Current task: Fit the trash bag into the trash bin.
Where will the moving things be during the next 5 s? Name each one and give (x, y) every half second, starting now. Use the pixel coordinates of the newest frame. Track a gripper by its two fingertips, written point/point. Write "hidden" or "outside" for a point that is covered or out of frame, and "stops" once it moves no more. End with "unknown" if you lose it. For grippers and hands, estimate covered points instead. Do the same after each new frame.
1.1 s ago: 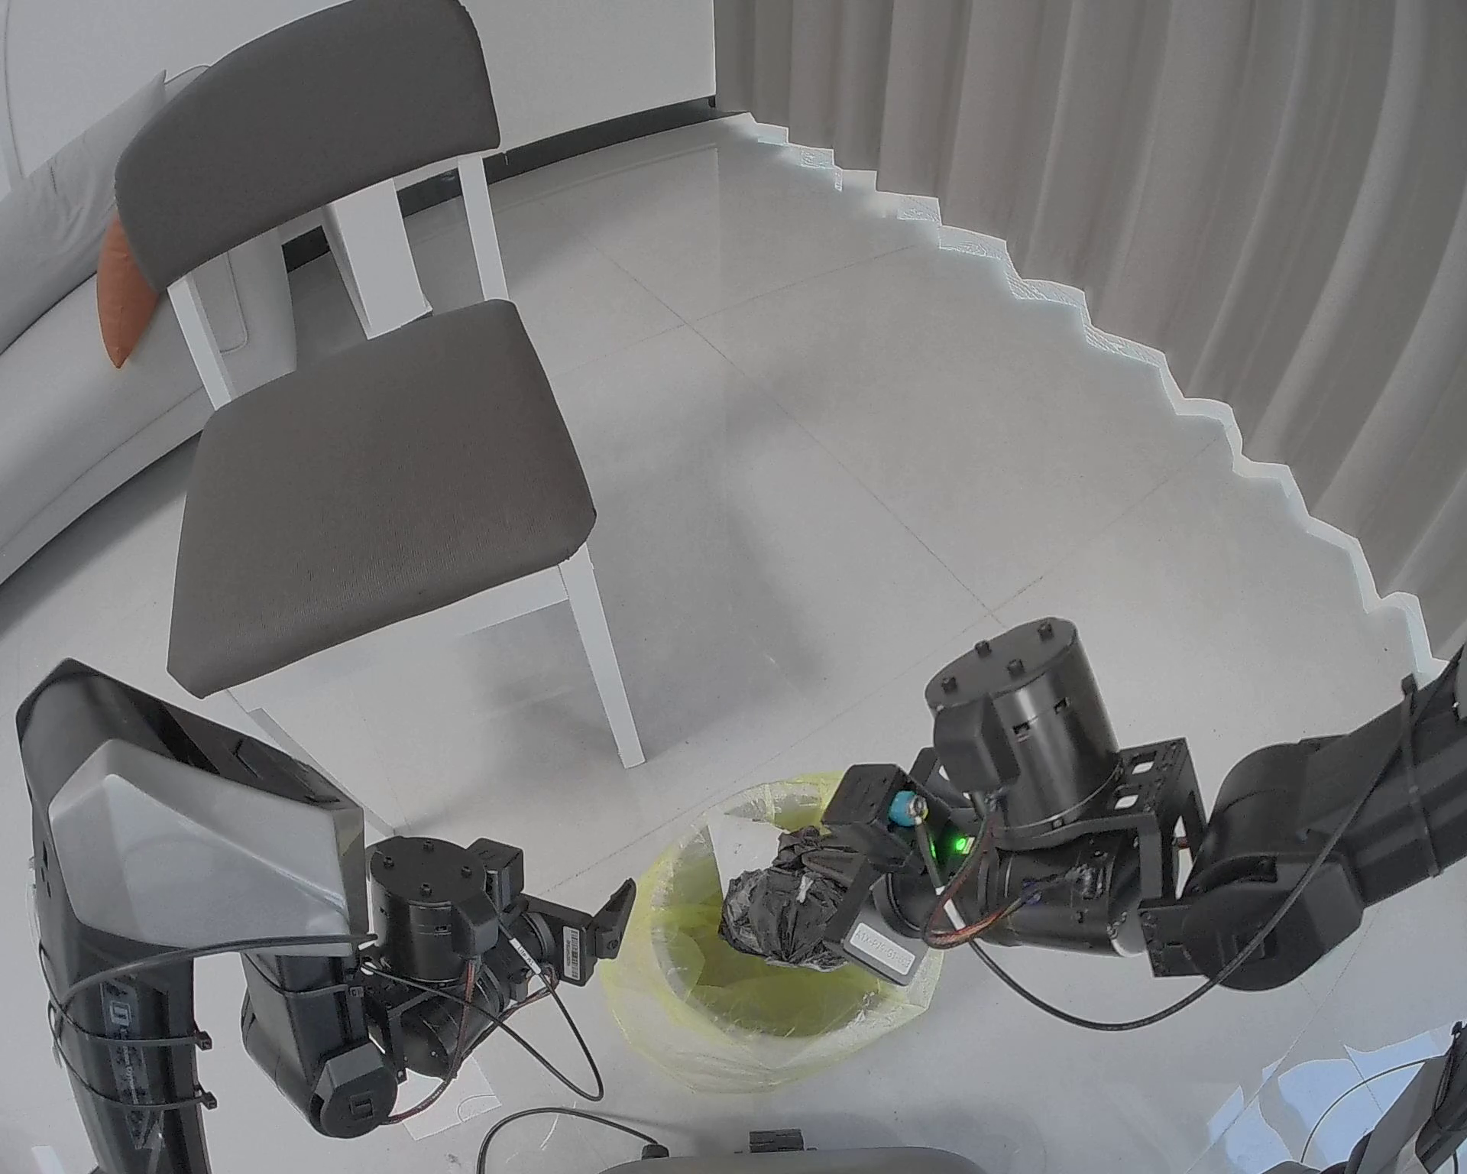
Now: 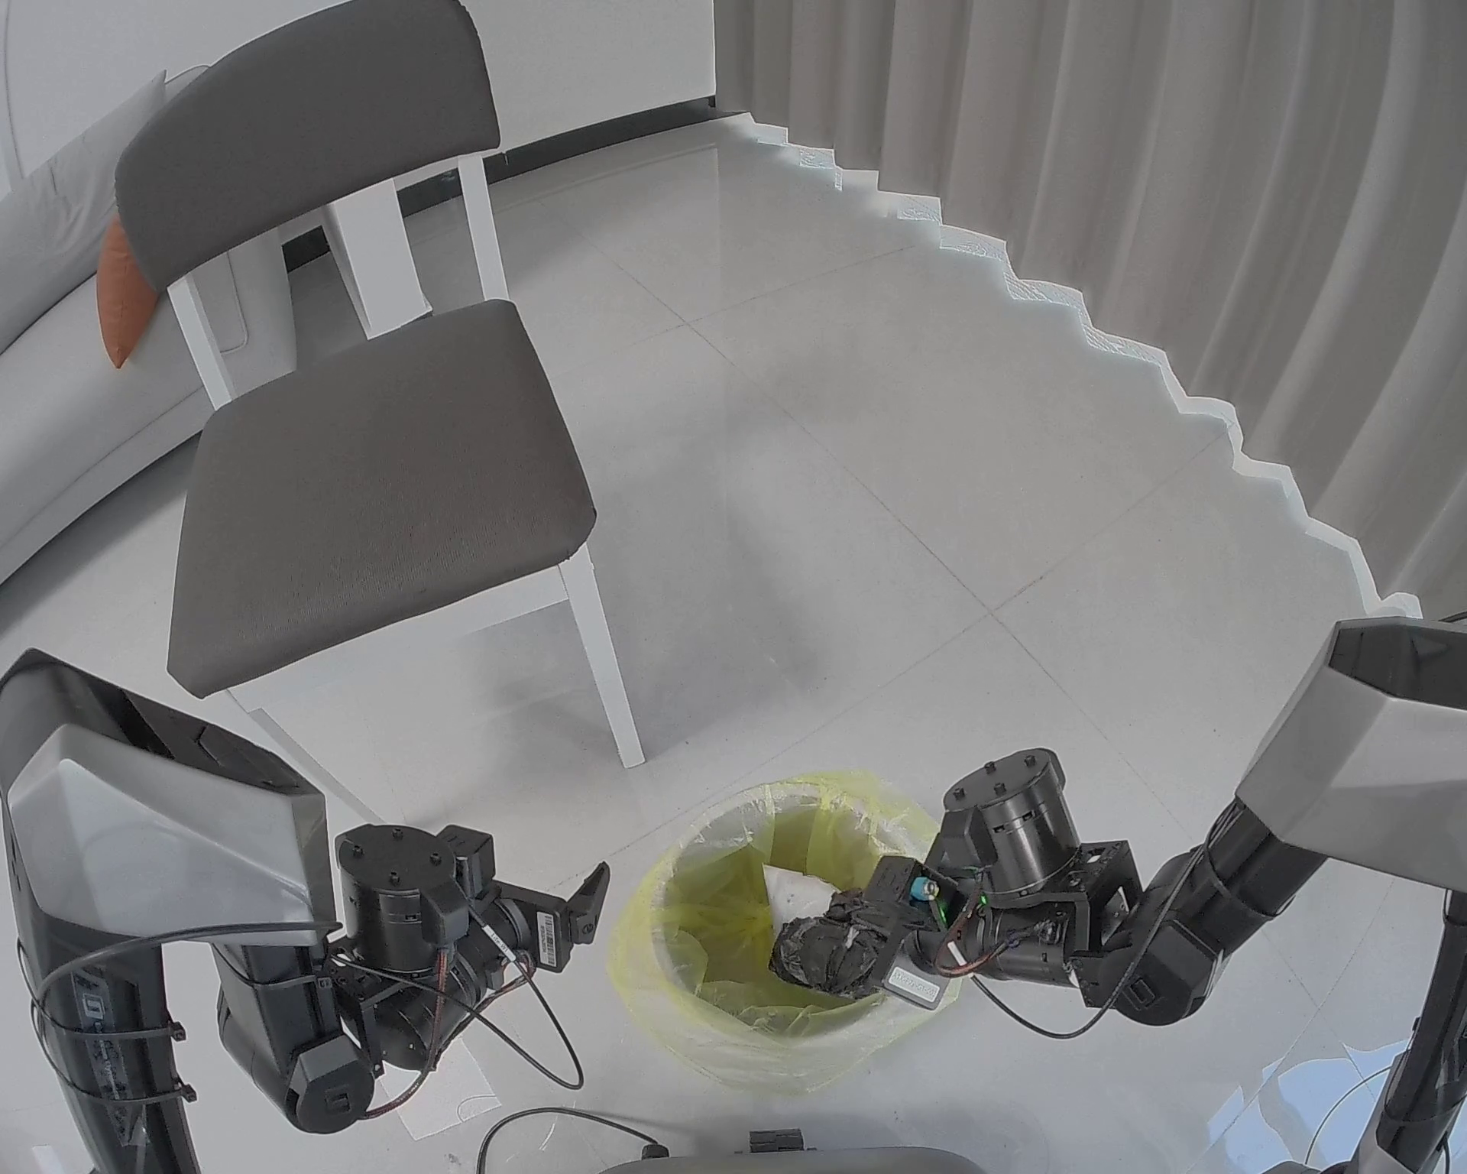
crumpled black plastic bag: (828, 949) (776, 948) (753, 950) (773, 956) (786, 968) stops
white paper tissue: (802, 903) (766, 902) (751, 905) (766, 914) (775, 921) stops
robot's left gripper: (485, 844)/(604, 876) (480, 842)/(598, 873) (473, 844)/(590, 873) (472, 844)/(590, 873) (477, 847)/(595, 877) (493, 866)/(610, 900) (515, 924)/(623, 962) (532, 898)/(629, 945) (558, 853)/(655, 899) (533, 853)/(632, 900) (530, 856)/(630, 903)
robot's right gripper: (860, 911)/(863, 905) (797, 896)/(799, 890) (765, 918)/(767, 914) (790, 913)/(792, 908) (787, 925)/(796, 908) (766, 951)/(821, 857) (913, 825)/(991, 741) (986, 763)/(1067, 689) (968, 812)/(1044, 736) (943, 856)/(1012, 782) (917, 857)/(982, 787)

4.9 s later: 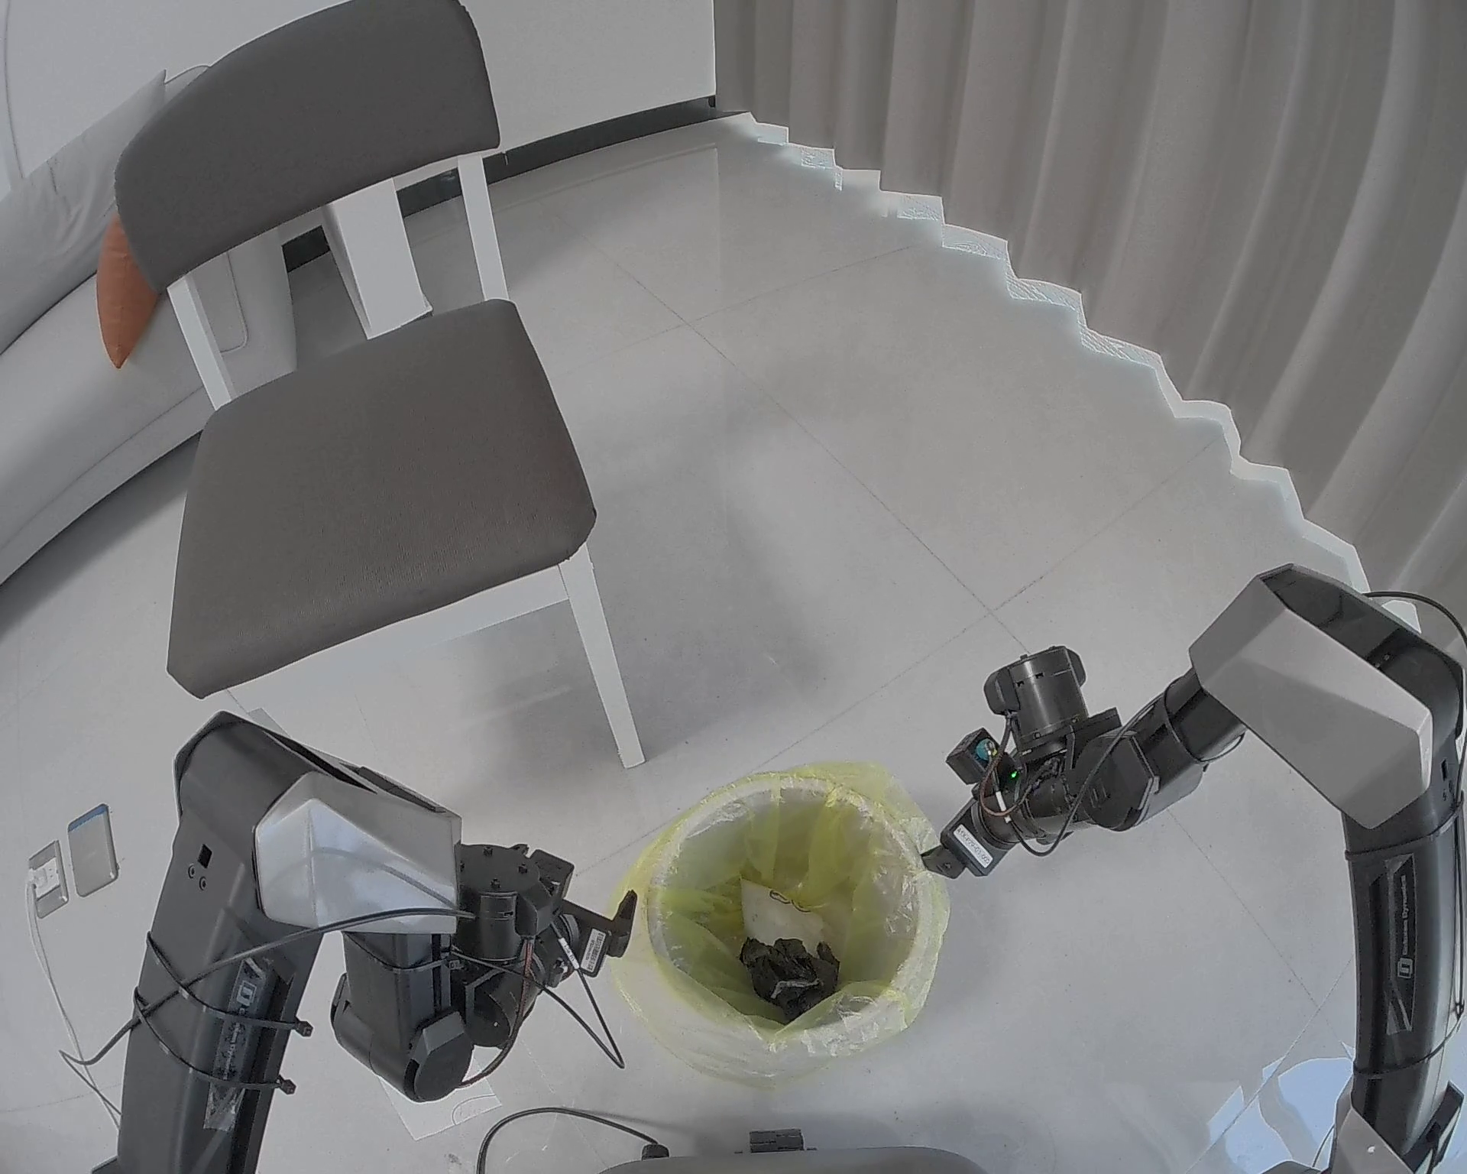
robot's left gripper: (530, 855)/(630, 902) (531, 857)/(632, 904) (539, 823)/(643, 871) (511, 779)/(626, 836) (397, 735)/(525, 785) (190, 761)/(309, 804) (49, 774)/(140, 796) (0, 802)/(82, 823) (65, 957)/(165, 1009) (73, 986)/(177, 1037) (70, 984)/(174, 1035)
robot's right gripper: (923, 855)/(988, 785) (922, 876)/(985, 807) (1023, 811)/(1100, 738) (1225, 767)/(1320, 705) (1386, 899)/(1465, 839) (1400, 1010)/outside (1354, 1092)/(1423, 995) (1415, 965)/outside (1426, 940)/outside (1404, 962)/outside (1393, 974)/(1465, 929)

